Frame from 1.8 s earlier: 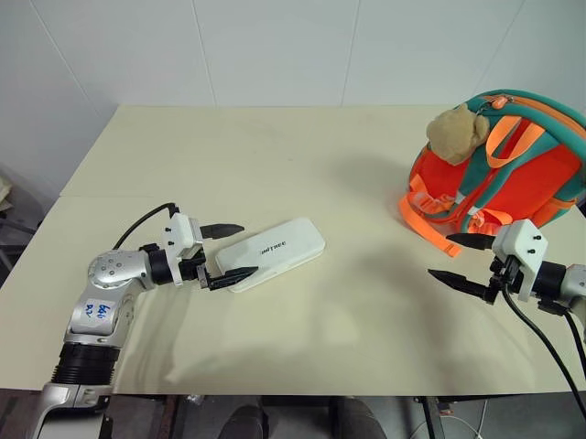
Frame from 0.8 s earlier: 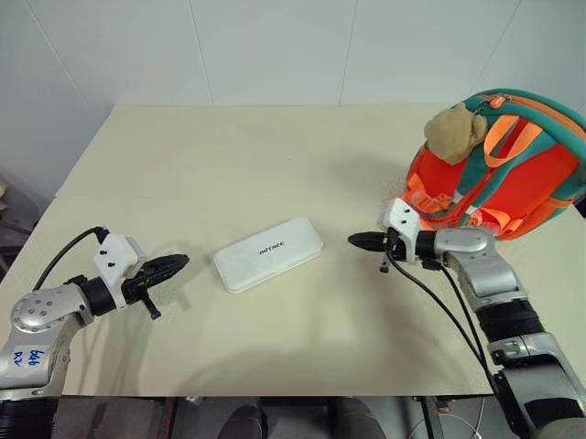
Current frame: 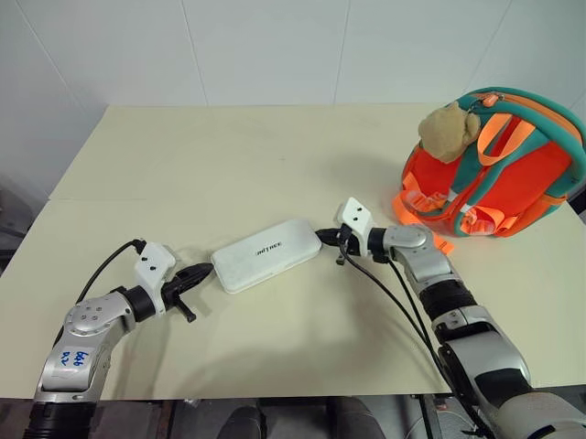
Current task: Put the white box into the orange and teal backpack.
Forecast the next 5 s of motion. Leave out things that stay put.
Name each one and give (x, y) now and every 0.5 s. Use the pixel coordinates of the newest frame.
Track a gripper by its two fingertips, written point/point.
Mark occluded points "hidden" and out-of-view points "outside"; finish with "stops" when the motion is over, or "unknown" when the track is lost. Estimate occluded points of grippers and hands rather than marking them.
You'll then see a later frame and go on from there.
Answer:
white box: (266, 255) (277, 261) (308, 266) (331, 280) (336, 282) (333, 286) (331, 287) (331, 287) (334, 287) (339, 287) (345, 288)
orange and teal backpack: (496, 165) (497, 166) (508, 169) (510, 170) (513, 171) (508, 170) (504, 168) (506, 168) (508, 168) (508, 168) (512, 172)
tan plush keychain: (448, 133) (450, 134) (461, 136) (463, 137) (466, 138) (461, 136) (457, 135) (461, 135) (462, 135) stops
left gripper: (212, 265)/(213, 268) (221, 261)/(222, 263) (250, 262)/(251, 264) (273, 269)/(275, 272) (277, 270)/(279, 273) (246, 258)/(254, 273) (239, 260)/(249, 278) (262, 276)/(269, 283) (278, 283)/(285, 284) (287, 284)/(296, 286) (295, 284)/(304, 286)
right gripper: (316, 231)/(314, 233) (330, 247)/(328, 250) (364, 262)/(363, 264) (390, 279)/(388, 282) (394, 283)/(393, 286) (410, 276)/(402, 293) (418, 258)/(404, 279) (408, 262)/(396, 280) (391, 281)/(381, 298) (380, 286)/(371, 305) (376, 285)/(368, 305)

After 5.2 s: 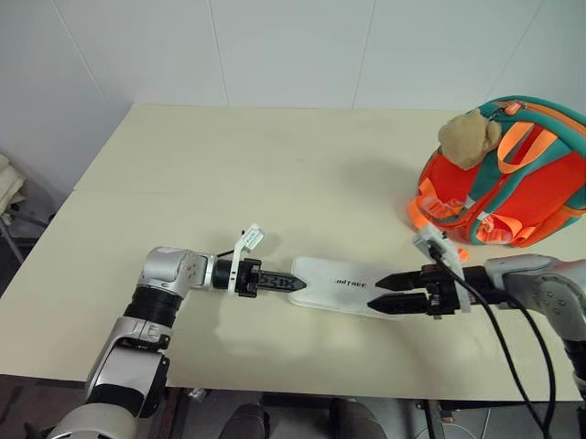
right gripper: (375, 284)/(366, 305) (400, 273)/(389, 288) (409, 277)/(397, 288) (399, 288)/(392, 293) (415, 240)/(400, 257) (415, 253)/(404, 276) (413, 280)/(407, 283) (401, 292)/(396, 295) (390, 289)/(385, 292) (377, 283)/(372, 284) (379, 269)/(368, 276)

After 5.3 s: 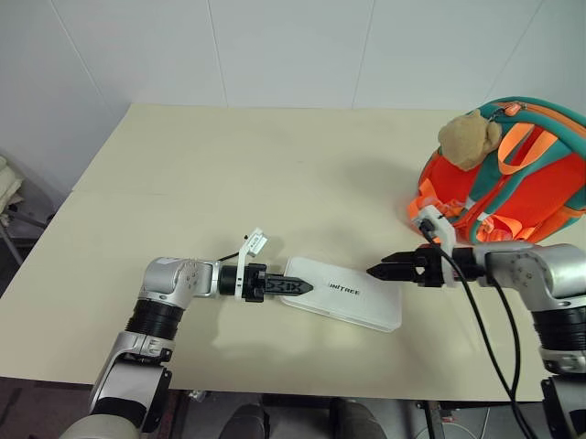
white box: (341, 294) (337, 294) (330, 291) (325, 294) (318, 300) (301, 286) (287, 271) (281, 269) (275, 270) (253, 260) (212, 238)
orange and teal backpack: (514, 173) (512, 172) (510, 171) (508, 169) (505, 166) (507, 168) (507, 167) (503, 166) (494, 163) (477, 163) (417, 187)
tan plush keychain: (467, 139) (465, 139) (463, 138) (461, 137) (459, 134) (462, 135) (461, 135) (457, 133) (447, 127) (416, 125) (357, 161)
left gripper: (306, 286)/(314, 288) (304, 287)/(312, 289) (303, 289)/(311, 291) (300, 297)/(306, 300) (294, 308)/(299, 311) (278, 295)/(282, 299) (264, 281)/(269, 288) (257, 279)/(262, 286) (252, 280)/(257, 287) (233, 271)/(237, 278) (197, 248)/(201, 256)
right gripper: (380, 261)/(366, 271) (391, 292)/(379, 299) (384, 293)/(371, 301) (378, 281)/(362, 293) (375, 279)/(359, 293) (407, 258)/(389, 273) (483, 220)/(449, 230) (507, 194)/(467, 194) (468, 175)/(443, 173) (413, 168)/(401, 169) (376, 207)/(368, 211)

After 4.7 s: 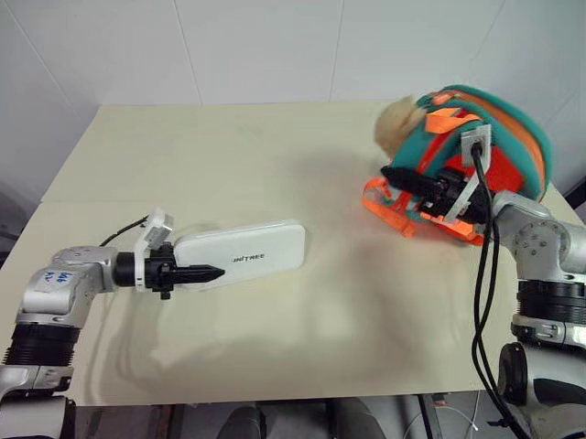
white box: (240, 254) (194, 228) (201, 215) (238, 180) (259, 161) (259, 145) (284, 177) (343, 190) hidden hidden hidden
orange and teal backpack: (468, 165) (384, 202) (384, 227) (380, 231) (378, 227) (378, 213) (376, 212) (375, 213) (373, 216) (362, 215) (361, 216)
tan plush keychain: (399, 127) (329, 183) (339, 226) (335, 238) (332, 232) (328, 202) (321, 200) (310, 196) (306, 193) (289, 186) (298, 197)
left gripper: (222, 264)/(225, 272) (181, 238)/(185, 245) (188, 230)/(192, 238) (215, 205)/(219, 214) (229, 183)/(233, 193) (231, 158)/(233, 171) (252, 177)/(252, 190) (317, 184)/(312, 197) (332, 189)/(325, 210) (296, 159)/(282, 210) (302, 166)/(293, 219)
right gripper: (390, 167)/(381, 170) (366, 233)/(359, 238) (375, 275)/(367, 279) (369, 279)/(361, 283) (364, 274)/(357, 277) (361, 257)/(353, 260) (353, 252)/(345, 255) (344, 252)/(337, 255) (342, 253)/(335, 256) (339, 253)/(332, 255) (337, 253)/(330, 256)

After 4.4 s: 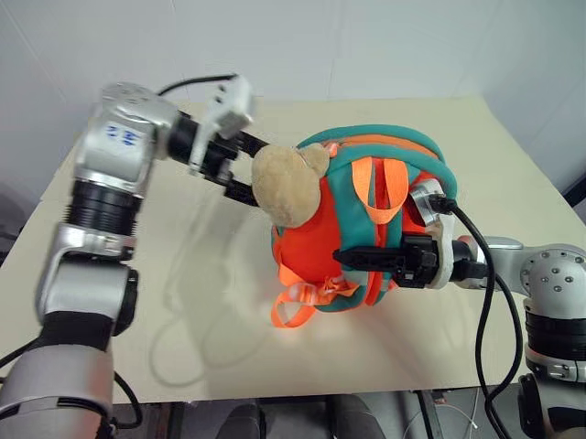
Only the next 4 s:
tan plush keychain: (287, 184) (297, 194) (306, 205) (310, 212) (255, 175) (238, 203) (241, 227) (245, 245) (257, 250)
left gripper: (295, 157)/(280, 208) (300, 165)/(291, 217) (306, 172)/(302, 227) (305, 180)/(305, 222) (249, 147)/(251, 177) (239, 183)/(239, 203) (237, 203)/(235, 230) (233, 215)/(230, 253) (222, 230)/(219, 273)
right gripper: (340, 252)/(332, 255) (338, 253)/(330, 256) (335, 254)/(328, 257) (334, 254)/(326, 257) (332, 254)/(324, 256) (331, 254)/(323, 257) (340, 259)/(331, 263) (352, 265)/(340, 270) (377, 258)/(355, 282)

